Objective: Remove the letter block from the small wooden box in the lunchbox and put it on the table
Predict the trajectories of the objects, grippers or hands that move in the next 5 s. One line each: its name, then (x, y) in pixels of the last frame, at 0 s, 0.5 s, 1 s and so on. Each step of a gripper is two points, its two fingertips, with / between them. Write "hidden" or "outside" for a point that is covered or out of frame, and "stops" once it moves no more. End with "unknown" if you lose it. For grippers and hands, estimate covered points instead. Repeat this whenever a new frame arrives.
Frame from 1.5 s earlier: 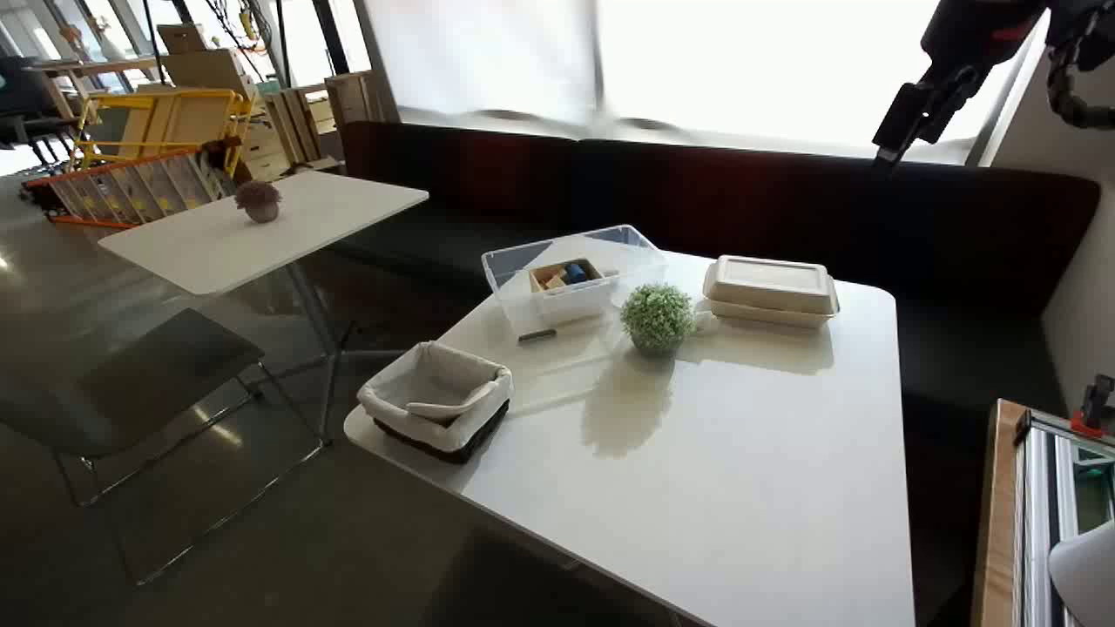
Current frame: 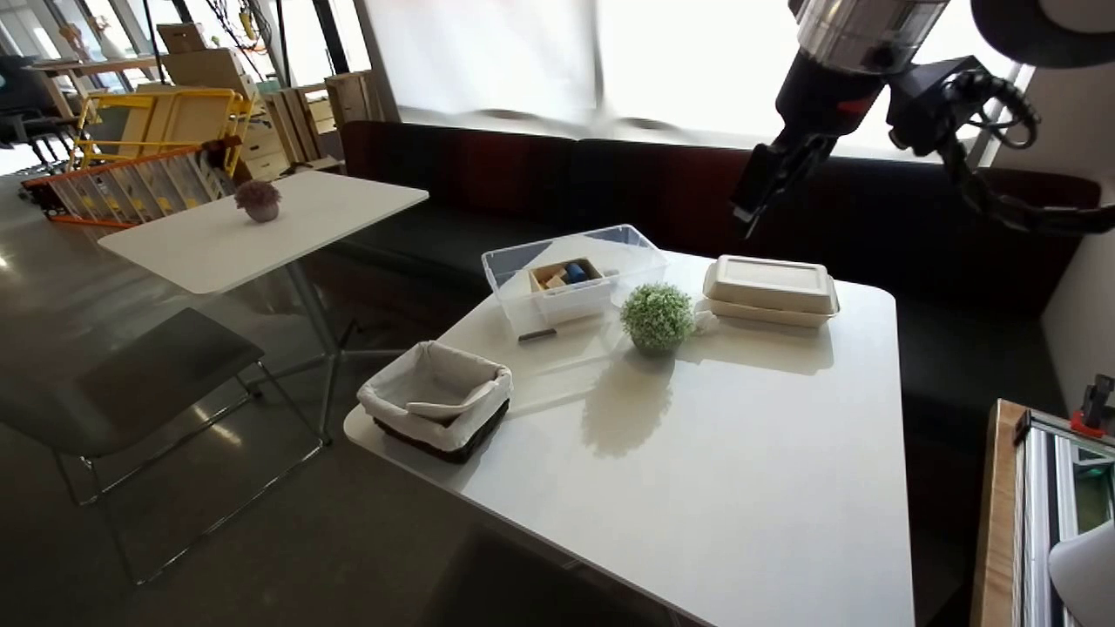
gripper: (776, 201)/(736, 234) (673, 177)/(635, 207) (623, 168)/(588, 196) (610, 165)/(577, 192) (606, 171)/(573, 198) (580, 207)/(548, 233) (570, 215)/(539, 240) (578, 230)/(548, 255) (580, 243)/(550, 267) (583, 253)/(555, 278) (577, 270)/(551, 293)

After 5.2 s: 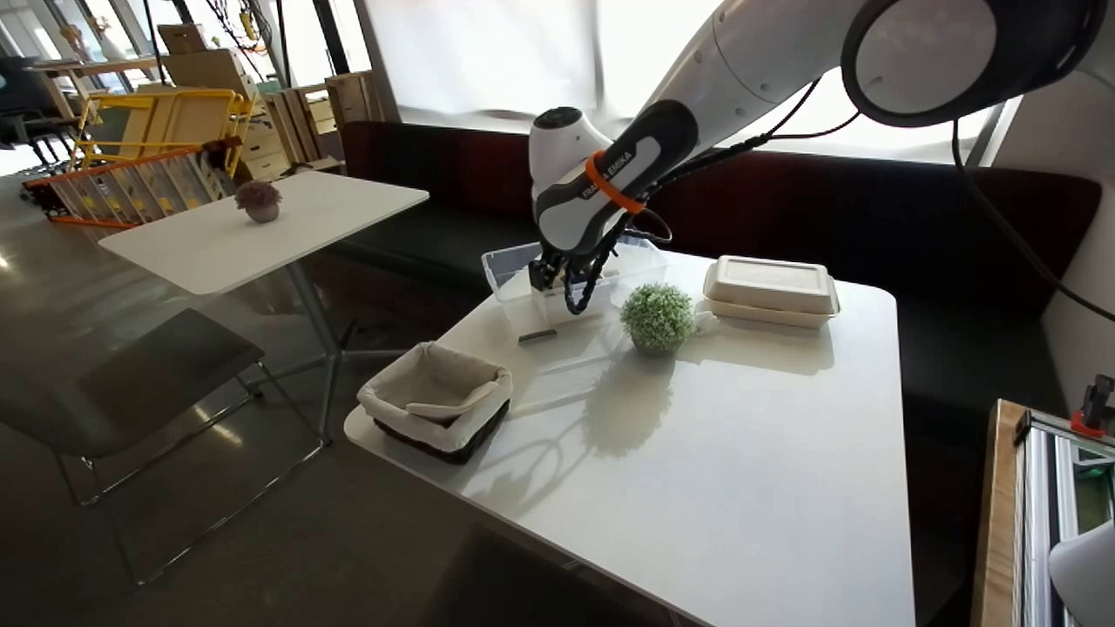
letter block: (557, 279) (557, 277) (556, 276) (565, 282) (595, 301) (624, 321) (639, 362) (613, 401) (585, 406) (574, 406) (572, 406)
gripper: (574, 273)/(549, 294) (566, 276)/(547, 293) (560, 281)/(550, 290) (558, 253)/(548, 262) (600, 231)/(591, 241) (630, 269)/(626, 282) (642, 354)/(645, 367) (613, 396)/(616, 409) (581, 397)/(583, 411) (567, 396)/(569, 412) (551, 339)/(548, 374)

